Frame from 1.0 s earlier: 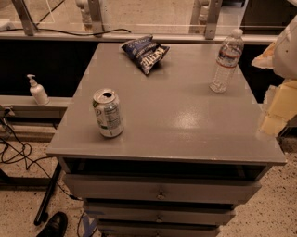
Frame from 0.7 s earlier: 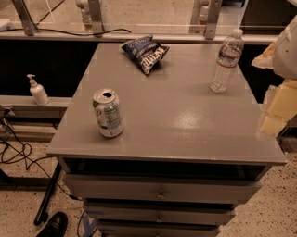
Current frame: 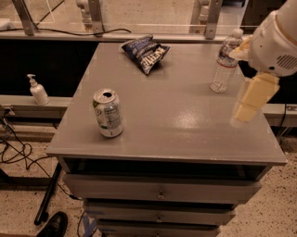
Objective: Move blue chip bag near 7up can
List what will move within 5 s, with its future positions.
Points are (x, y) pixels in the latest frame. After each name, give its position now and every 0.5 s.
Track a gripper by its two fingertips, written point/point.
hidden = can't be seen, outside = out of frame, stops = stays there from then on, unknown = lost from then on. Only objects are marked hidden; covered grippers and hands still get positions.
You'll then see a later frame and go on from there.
robot gripper with yellow fingers: (237, 124)/(230, 55) (196, 104)/(194, 44) (169, 85)/(176, 33) (167, 83)/(177, 29) (161, 78)/(172, 29) (153, 74)/(165, 32) (149, 76)/(162, 37) (151, 75)/(161, 41) (159, 68)/(164, 46) (162, 59)/(165, 50) (162, 54)/(163, 50)

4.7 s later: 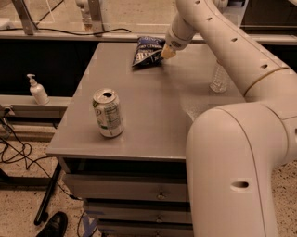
blue chip bag: (149, 51) (148, 51) (146, 55) (138, 68) (130, 79) (123, 87) (116, 92) (116, 95) (118, 97) stops
7up can: (108, 113) (108, 113) (108, 113) (108, 113) (108, 113) (108, 113) (108, 113) (108, 114) (109, 117) stops
robot gripper with yellow fingers: (163, 56)/(165, 52) (161, 53)/(162, 50) (159, 52)/(161, 49) (154, 66)/(155, 63) (148, 79)/(149, 75) (140, 90)/(142, 86) (133, 96)/(135, 92) (133, 102)/(134, 97) (132, 109)/(135, 97) (133, 119)/(137, 89) (136, 131)/(142, 75)

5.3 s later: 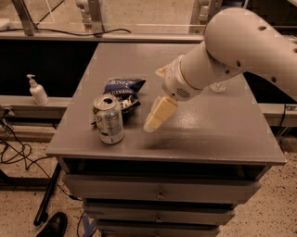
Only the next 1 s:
robot gripper with yellow fingers: (148, 129)/(156, 72) (182, 122)/(196, 64) (217, 109)/(242, 46)

